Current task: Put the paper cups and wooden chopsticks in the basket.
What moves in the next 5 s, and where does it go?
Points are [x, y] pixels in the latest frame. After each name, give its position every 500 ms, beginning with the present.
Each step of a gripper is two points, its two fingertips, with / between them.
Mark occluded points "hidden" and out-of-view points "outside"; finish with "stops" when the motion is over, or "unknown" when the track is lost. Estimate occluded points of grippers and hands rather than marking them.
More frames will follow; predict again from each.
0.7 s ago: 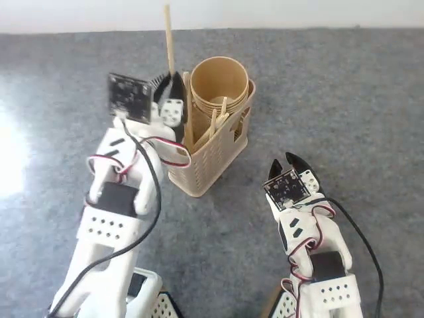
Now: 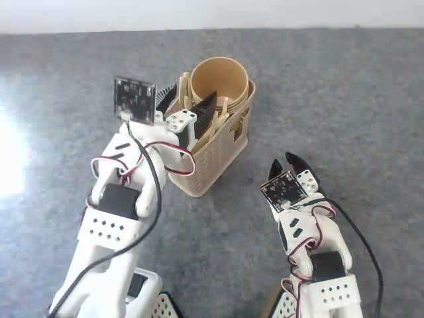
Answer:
left gripper: [176, 83]/[216, 91] [85, 122]/[134, 118] [19, 158]/[70, 140] [65, 174]/[110, 158] [114, 188]/[153, 183] [125, 198]/[136, 200] [126, 202]/[135, 203] [127, 207]/[134, 207] stops
right gripper: [276, 159]/[286, 152] [276, 159]/[286, 152] [276, 159]/[286, 152] [276, 159]/[286, 152] [275, 159]/[285, 154] [277, 162]/[281, 161] [287, 176]/[291, 174] [297, 189]/[301, 187] [297, 205]/[301, 203] [293, 219]/[297, 217] [299, 219]/[303, 218]

